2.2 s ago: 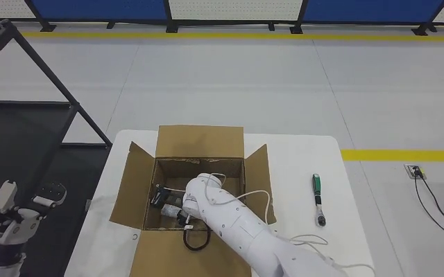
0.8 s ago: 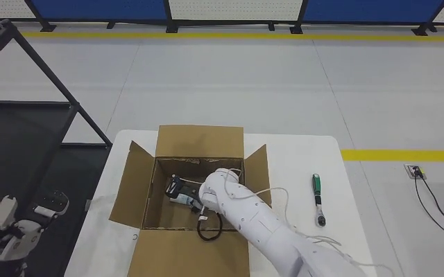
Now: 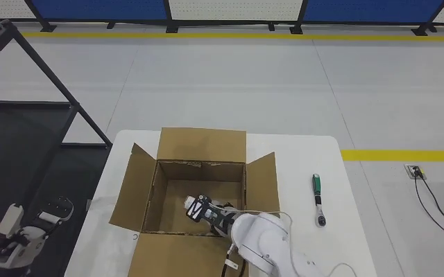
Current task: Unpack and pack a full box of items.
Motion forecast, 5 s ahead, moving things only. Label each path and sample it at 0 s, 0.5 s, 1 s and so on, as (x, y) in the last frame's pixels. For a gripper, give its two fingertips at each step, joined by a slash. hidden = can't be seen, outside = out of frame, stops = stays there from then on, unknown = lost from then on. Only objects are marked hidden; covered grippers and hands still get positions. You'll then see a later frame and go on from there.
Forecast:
white spray bottle: (203, 211) (205, 202) (220, 210) (245, 196) (316, 201) (298, 206) (301, 208) (296, 210) hidden hidden hidden
robot's left gripper: (65, 199)/(13, 208) (68, 200)/(15, 208) (67, 197)/(13, 207) (65, 196)/(12, 203) (82, 192)/(37, 197) (82, 192)/(39, 196) (84, 194)/(43, 199) (83, 194)/(41, 199) (84, 193)/(42, 198) (84, 193)/(43, 198) (50, 187)/outside
robot's right gripper: (208, 216)/(214, 208) (207, 208)/(214, 200) (220, 215)/(229, 207) (239, 201)/(250, 194) (307, 208)/(315, 208) (293, 215)/(300, 217) (297, 215)/(306, 219) (295, 212)/(315, 221) (296, 209)/(324, 221) (293, 205)/(322, 215) (299, 230)/(301, 208)

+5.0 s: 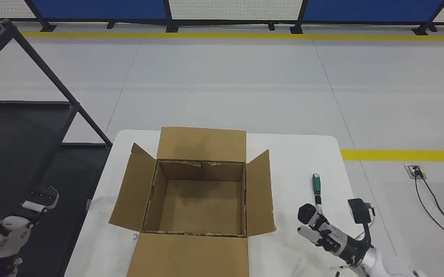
robot's left gripper: (50, 187)/outside (37, 189)/outside (58, 190)/(3, 194) (62, 190)/(9, 194) (64, 190)/(11, 194) (67, 188)/(18, 190) (72, 186)/(26, 187) (74, 186)/(30, 186) (82, 186)/(41, 184) (103, 179)/(73, 175) (103, 179)/(73, 175)
robot's right gripper: (299, 230)/(301, 208) (297, 229)/(297, 206) (274, 225)/(267, 206) (254, 224)/(249, 206) (279, 199)/(274, 193) (280, 187)/(273, 199) (268, 183)/(259, 201) (253, 187)/(244, 207) (266, 182)/(259, 195) (268, 190)/(269, 198) (268, 190)/(269, 198)

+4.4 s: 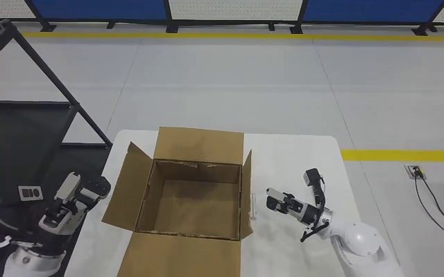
robot's right gripper: (268, 190)/(269, 198) (268, 190)/(269, 198) (257, 188)/(263, 194) (223, 203)/(248, 197) (230, 192)/(257, 187) (254, 182)/(284, 194) (254, 188)/(285, 199) (250, 201)/(285, 206) (246, 203)/(282, 205) (254, 200)/(292, 205) (248, 207)/(286, 207)

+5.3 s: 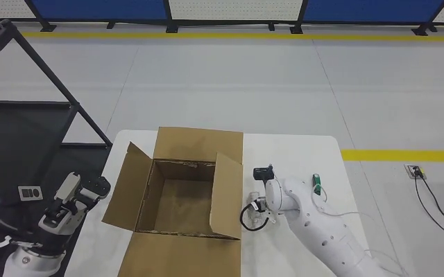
white spray bottle: (255, 209) (259, 206) (258, 199) (246, 198) (231, 210) (231, 210) (231, 210) (227, 210) (206, 209) (190, 207) (206, 205)
robot's left gripper: (103, 179)/(73, 175) (103, 179)/(73, 175) (103, 179)/(73, 175) (103, 179)/(73, 175) (103, 179)/(73, 175) (103, 179)/(73, 175) (103, 179)/(73, 175) (103, 179)/(73, 175) (89, 177)/(53, 175) (67, 180)/(22, 178) (67, 180)/(22, 178)
robot's right gripper: (247, 207)/(282, 206) (254, 206)/(272, 206) (257, 195)/(266, 196) (241, 192)/(250, 191) (225, 206)/(235, 204) (225, 206)/(235, 204) (225, 206)/(235, 204) (225, 206)/(234, 204) (194, 210)/(205, 206) (182, 212)/(195, 206) (200, 211)/(212, 205)

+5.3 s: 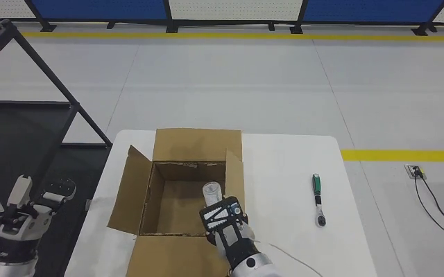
white spray bottle: (216, 204) (255, 193) (267, 196) (264, 192) (230, 181) (214, 182) (208, 187) (202, 192) (199, 198) (203, 202) (206, 207)
robot's right gripper: (209, 206)/(221, 200) (247, 192)/(260, 190) (260, 194)/(272, 193) (257, 195)/(268, 193) (223, 176)/(235, 174) (206, 176)/(218, 174) (189, 183)/(199, 178) (196, 197)/(203, 190) (198, 199)/(205, 192) (205, 206)/(211, 198) (198, 212)/(214, 190)

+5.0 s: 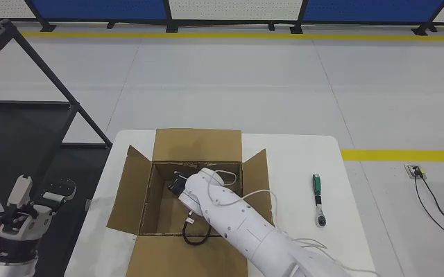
green-handled ratchet wrench: (318, 200) (318, 200) (318, 200) (318, 200) (318, 200) (318, 200) (318, 200) (318, 200) (318, 200) (318, 200) (321, 191)
robot's right gripper: (198, 212)/(214, 190) (189, 209)/(207, 185) (179, 205)/(208, 174) (207, 186)/(260, 164) (274, 184)/(326, 183) (295, 188)/(341, 193) (302, 182)/(344, 192) (311, 194)/(338, 197) (310, 198)/(329, 200) (312, 201)/(324, 202) (318, 198)/(319, 198)

